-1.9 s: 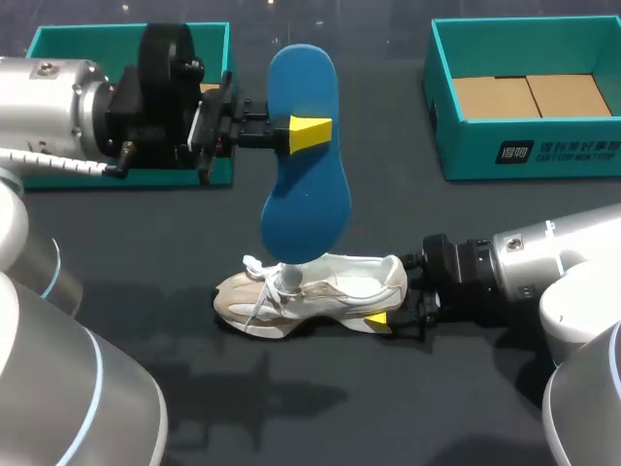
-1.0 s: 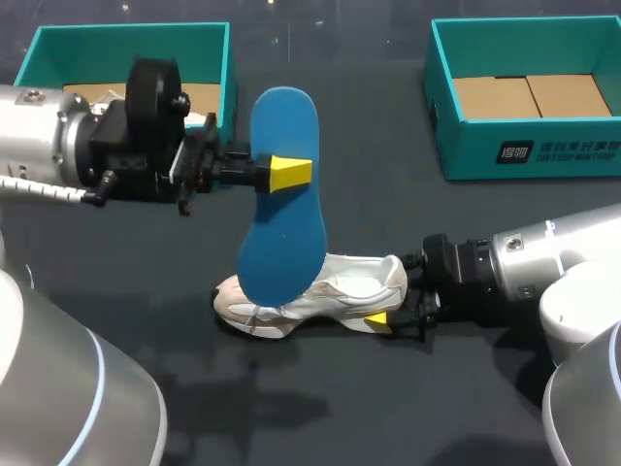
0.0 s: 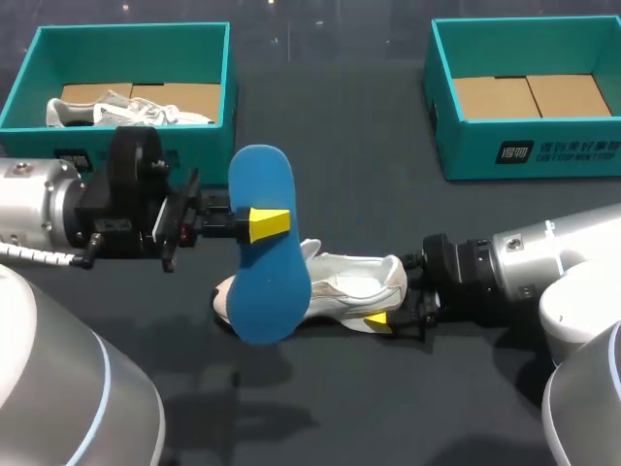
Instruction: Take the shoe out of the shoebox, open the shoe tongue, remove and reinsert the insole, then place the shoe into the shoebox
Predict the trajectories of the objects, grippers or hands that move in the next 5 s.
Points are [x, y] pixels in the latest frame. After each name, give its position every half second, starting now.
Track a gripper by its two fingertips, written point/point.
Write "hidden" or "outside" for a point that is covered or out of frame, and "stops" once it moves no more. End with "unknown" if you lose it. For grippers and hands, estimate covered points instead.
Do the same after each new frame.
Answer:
robot's left gripper: [289, 216]/[289, 218] [288, 216]/[288, 219] [287, 217]/[287, 219] [287, 217]/[287, 220] [293, 203]/[293, 205] [295, 207]/[295, 209] stops
robot's right gripper: [367, 321]/[367, 281] [367, 321]/[367, 281] [376, 326]/[377, 284] [397, 319]/[401, 280] [411, 308]/[417, 269] [408, 295]/[420, 255] [404, 296]/[418, 255] [387, 287]/[405, 244] [365, 271]/[383, 230] [345, 277]/[358, 234] [338, 278]/[350, 236]

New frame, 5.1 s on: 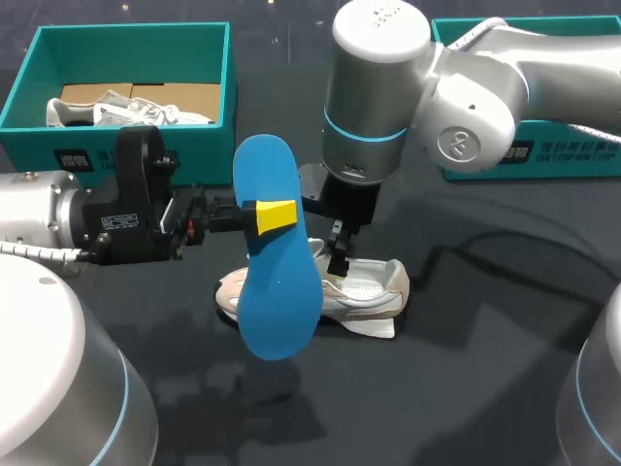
blue and black insole: [277, 250] [277, 250] [277, 250] [277, 250] [277, 250] [277, 250] [277, 250] [277, 250] [277, 242] [277, 232] [277, 221]
white and beige sneaker: [313, 293] [313, 293] [312, 291] [312, 288] [316, 283] [321, 278] stops
robot's right gripper: [337, 279]/[349, 238] [336, 285]/[347, 247] [338, 279]/[342, 265] [339, 270]/[340, 268] [346, 271]/[348, 270] [346, 269]/[348, 268] [346, 272]/[348, 271] [347, 277]/[349, 276] [341, 283]/[351, 282] [329, 271]/[369, 272] [331, 242]/[369, 247]

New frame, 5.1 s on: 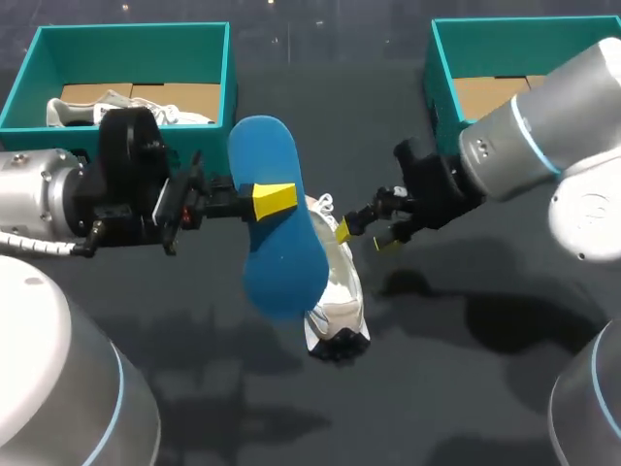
blue and black insole: [278, 219] [277, 165] [289, 150] [300, 149] [308, 144] [315, 138] [327, 144] [341, 151] [350, 152] stops
robot's left gripper: [295, 187]/[295, 190] [302, 142]/[302, 146] [314, 156]/[314, 161] [322, 156]/[322, 160] [340, 166]/[339, 170] [346, 164]/[346, 167] [357, 177]/[357, 179] [374, 182]/[374, 184] [381, 182]/[381, 184] [381, 185]/[380, 187] [378, 181]/[376, 190]
robot's right gripper: [338, 238]/[373, 244] [376, 225]/[401, 235] [395, 180]/[402, 195] [409, 167]/[410, 187] [417, 150]/[412, 175] [402, 131]/[400, 167] [387, 126]/[389, 162] [355, 129]/[360, 164] [346, 141]/[347, 155] [350, 141]/[350, 154] [352, 149]/[352, 151]

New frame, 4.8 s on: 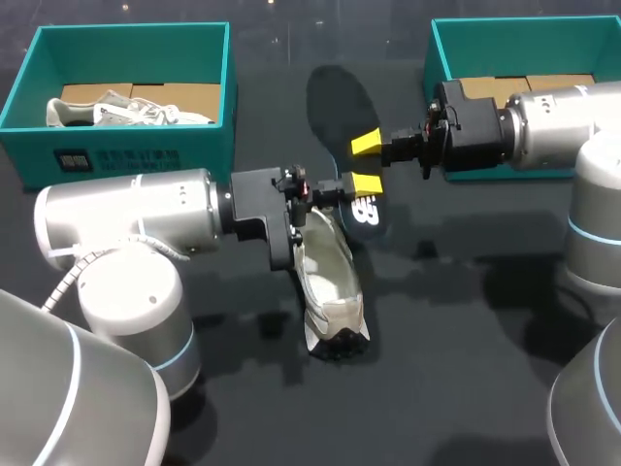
blue and black insole: [348, 149] [356, 162] [361, 172] [368, 175] stops
robot's left gripper: [381, 188]/[380, 190] [352, 155]/[347, 180] [305, 127]/[299, 164] [280, 114]/[262, 153] [300, 76]/[263, 122] [334, 55]/[281, 97] [371, 66]/[308, 95] [391, 82]/[328, 97] [393, 86]/[332, 90] [358, 88]/[293, 99] [345, 76]/[283, 104]
robot's right gripper: [351, 148]/[351, 151] [358, 157]/[358, 159] [364, 168]/[364, 170] [370, 169]/[370, 171] stops

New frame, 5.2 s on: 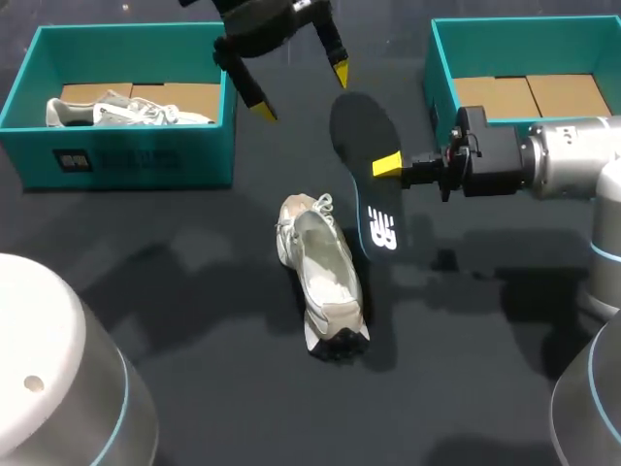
blue and black insole: [369, 175] [369, 175] [369, 175] [369, 175] [364, 180] [356, 182] [347, 180] [344, 177] [344, 173] [339, 175] [321, 190]
robot's left gripper: [338, 86]/[278, 117] [330, 92]/[279, 132] [325, 118]/[284, 155] [327, 131]/[300, 165] [324, 133]/[314, 164] [328, 137]/[320, 169] [341, 141]/[337, 159] [349, 146]/[346, 155] [353, 150]/[352, 152] [350, 152]/[349, 154] [333, 168]/[333, 170]
robot's right gripper: [372, 170]/[372, 172] [372, 170]/[372, 172] [372, 170]/[372, 172] [372, 170]/[372, 172] [366, 174]/[365, 177] [358, 174]/[358, 176] [348, 173]/[348, 175] [344, 169]/[344, 171] [345, 167]/[345, 169] [360, 164]/[361, 181] [382, 161]/[380, 186]

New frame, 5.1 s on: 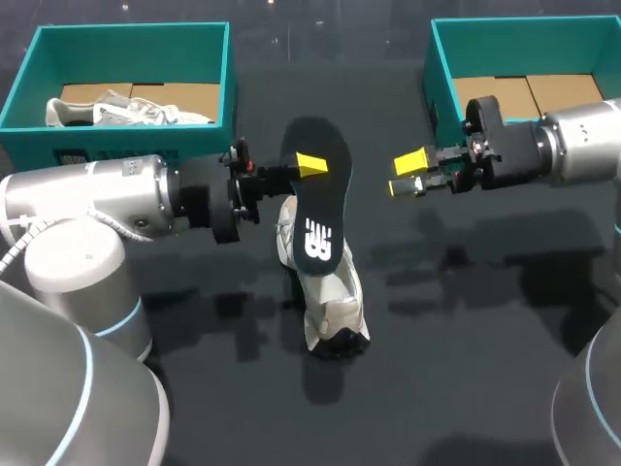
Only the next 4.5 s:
blue and black insole: [317, 194] [310, 195] [297, 176] [302, 165] [304, 160] [327, 187] [326, 202] [325, 215] [326, 226] [328, 240]
robot's left gripper: [327, 170]/[327, 173] [317, 172]/[318, 175] [309, 170]/[310, 174] [318, 178]/[318, 181] [318, 182]/[318, 185] [341, 208]/[342, 211] [336, 230]/[337, 233] [336, 233]/[336, 236] [338, 248]/[339, 251] [339, 261]/[339, 265]
robot's right gripper: [394, 168]/[389, 187] [402, 188]/[399, 192] [403, 203]/[403, 191] [403, 243]/[406, 216] [403, 263]/[409, 227] [405, 290]/[406, 246] [401, 308]/[398, 260] [386, 321]/[381, 272] [384, 320]/[373, 270] [380, 308]/[369, 260]

